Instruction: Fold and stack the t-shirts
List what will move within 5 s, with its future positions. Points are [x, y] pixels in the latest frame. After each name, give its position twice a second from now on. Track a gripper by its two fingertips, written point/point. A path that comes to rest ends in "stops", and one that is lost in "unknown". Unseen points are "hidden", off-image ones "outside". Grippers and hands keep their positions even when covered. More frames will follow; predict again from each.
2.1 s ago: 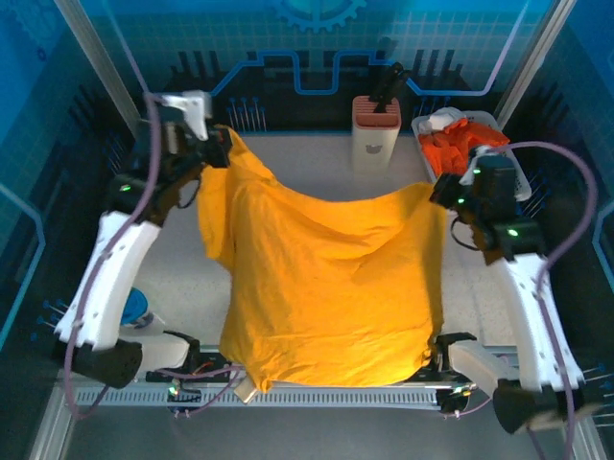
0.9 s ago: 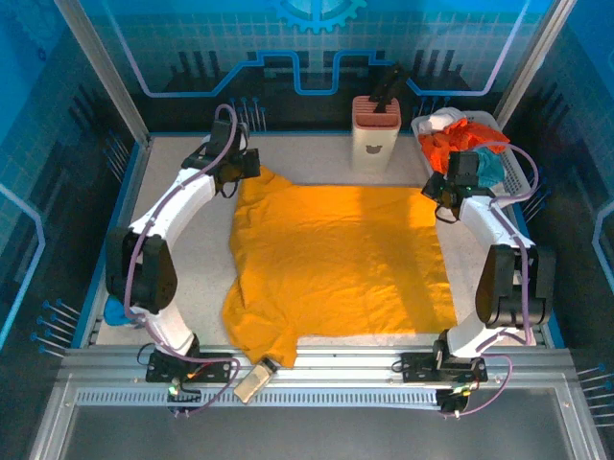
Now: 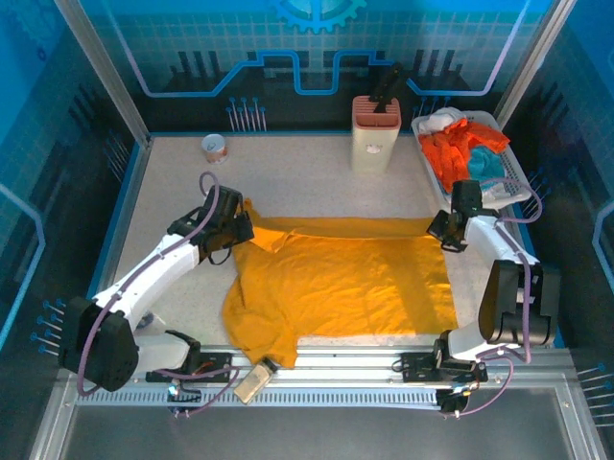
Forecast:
robot's left gripper: [228, 224]/[229, 224] [223, 245]/[223, 245] [226, 253]/[226, 253] [211, 254]/[235, 247] [230, 195]/[245, 197] [231, 201]/[244, 204] [228, 207]/[230, 208] [196, 215]/[196, 215] [181, 225]/[190, 222] [185, 262]/[200, 255] [216, 261]/[226, 255]
robot's right gripper: [445, 232]/[445, 233] [443, 245]/[445, 246] [435, 239]/[452, 252] [416, 219]/[438, 235] [406, 213]/[426, 226] [407, 208]/[425, 220] [410, 209]/[426, 219] [419, 214]/[426, 218] [418, 214]/[428, 219] [387, 221]/[410, 229] [380, 222]/[402, 229]

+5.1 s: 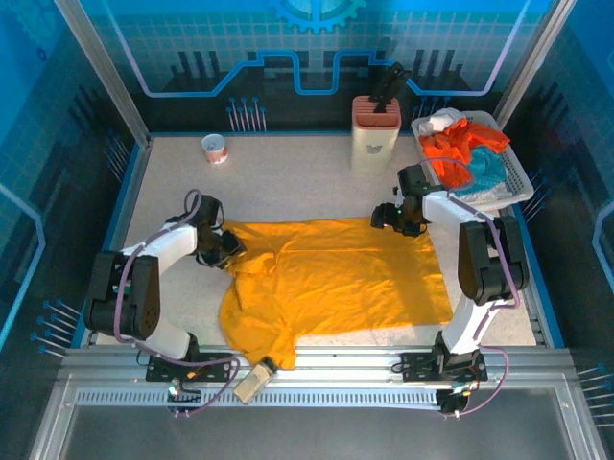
robot's left gripper: [220, 259]/[229, 253] [253, 238]/[266, 235] [223, 249]/[240, 247] [209, 282]/[222, 278] [215, 283]/[217, 282] [204, 279]/[204, 278] [190, 287]/[199, 284] [200, 241]/[210, 237] [218, 227]/[231, 222] stops
robot's right gripper: [379, 221]/[402, 228] [379, 223]/[401, 230] [377, 223]/[399, 231] [377, 222]/[399, 229] [380, 220]/[398, 227] [398, 219]/[412, 228] [409, 220]/[422, 231] [405, 218]/[421, 230] stops

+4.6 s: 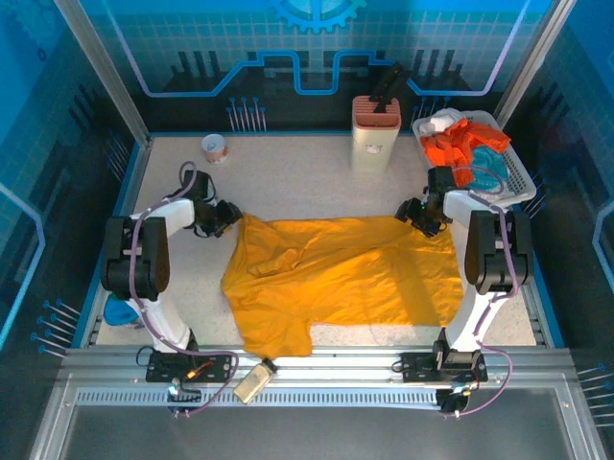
yellow-orange t-shirt: [335, 277] [335, 277] [335, 277] [333, 275] [329, 273] [327, 273] [326, 272] [326, 272] [326, 272] [325, 268] [324, 258]
robot's left gripper: [217, 227]/[227, 220] [223, 228]/[230, 220] [232, 224]/[237, 218] [236, 227]/[236, 227] [204, 205]/[212, 203] [200, 208]/[213, 206] [220, 203]/[231, 204] [212, 208]/[216, 208] [189, 214]/[201, 211] [234, 223]/[247, 221] [236, 211]/[246, 210]
robot's right gripper: [404, 217]/[419, 228] [403, 217]/[419, 228] [402, 216]/[418, 227] [402, 216]/[417, 227] [395, 214]/[411, 224] [394, 216]/[410, 226] [394, 217]/[410, 227] [395, 218]/[411, 228] [394, 218]/[412, 228] [386, 221]/[407, 230] [376, 206]/[396, 214]

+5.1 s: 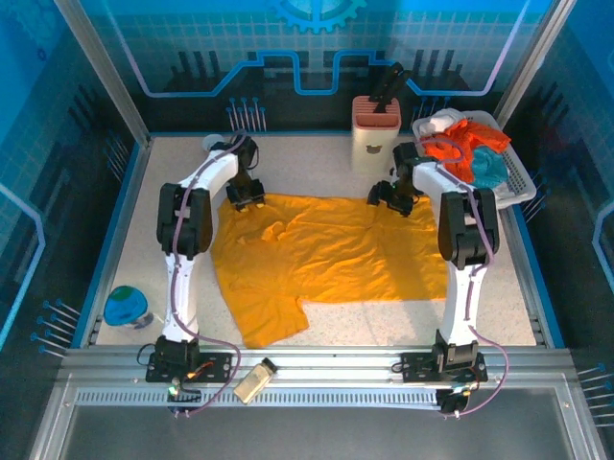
yellow-orange t-shirt: [323, 256] [319, 250] [319, 250] [319, 250] [319, 250] [319, 250] [319, 247] [319, 236] [320, 227] [320, 223] [320, 222]
robot's left gripper: [235, 207]/[245, 206] [219, 206]/[235, 204] [213, 272]/[230, 267] [233, 315]/[249, 309] [236, 327]/[250, 322] [245, 324]/[250, 322] [238, 304]/[239, 304] [231, 254]/[231, 254] [230, 216]/[230, 216] [232, 199]/[232, 199] [228, 191]/[240, 189]
robot's right gripper: [375, 203]/[394, 211] [374, 198]/[402, 209] [403, 235]/[427, 249] [423, 263]/[442, 281] [435, 274]/[449, 289] [435, 278]/[439, 282] [437, 273]/[438, 274] [437, 251]/[437, 252] [431, 249]/[432, 250] [428, 233]/[428, 234] [420, 218]/[429, 239]

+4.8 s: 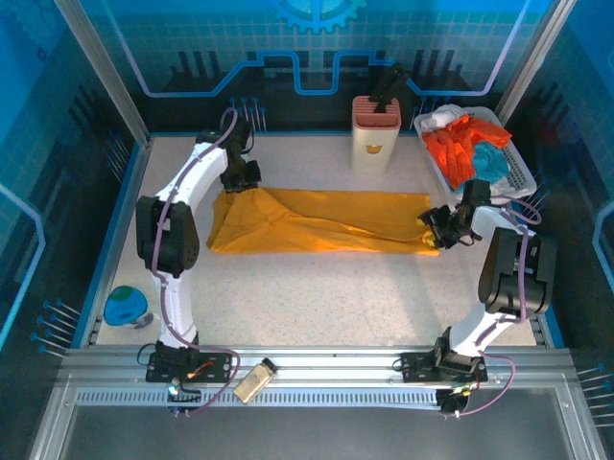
robot's left gripper: [235, 186]/[237, 186] [217, 206]/[233, 205] [218, 244]/[234, 242] [212, 246]/[227, 244] [207, 246]/[221, 244] [206, 236]/[220, 233] [242, 222]/[255, 216] [251, 222]/[259, 219] [260, 205]/[260, 205] [272, 184]/[282, 184] [240, 214]/[253, 214]
robot's right gripper: [423, 222]/[429, 237] [411, 219]/[425, 242] [395, 229]/[417, 243] [395, 206]/[416, 220] [398, 207]/[422, 217] [405, 224]/[426, 236] [403, 225]/[424, 237] [402, 225]/[423, 238] [402, 225]/[422, 237] [402, 226]/[422, 238] [398, 213]/[420, 223]

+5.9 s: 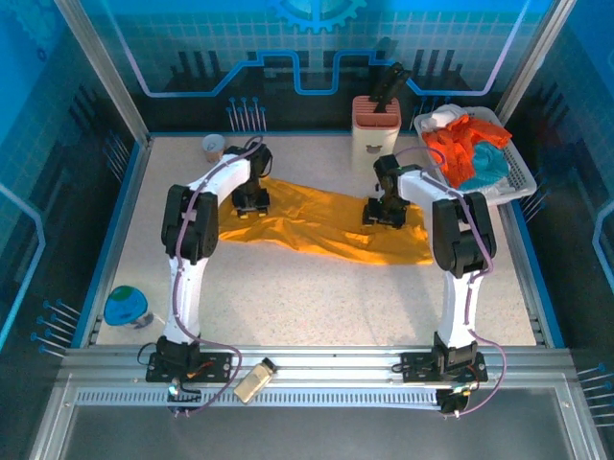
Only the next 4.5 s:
yellow-orange t-shirt: [320, 222] [319, 241] [317, 253] [318, 254] [318, 254] [325, 241] [332, 233] [332, 233] [327, 236] [324, 238]
robot's left gripper: [235, 212]/[246, 212] [258, 199]/[268, 199] [285, 199]/[296, 201] [231, 187]/[245, 187] [222, 251]/[237, 250] [243, 271]/[258, 269] [277, 288]/[291, 287] [297, 296]/[313, 294] [301, 298]/[301, 298] [278, 315]/[291, 314]
robot's right gripper: [371, 222]/[388, 226] [319, 270]/[337, 272] [302, 262]/[324, 263] [311, 213]/[335, 213] [310, 201]/[331, 200] [311, 173]/[330, 177] [307, 155]/[330, 163] [307, 152]/[337, 156] [362, 233]/[385, 238] [372, 294]/[390, 298]

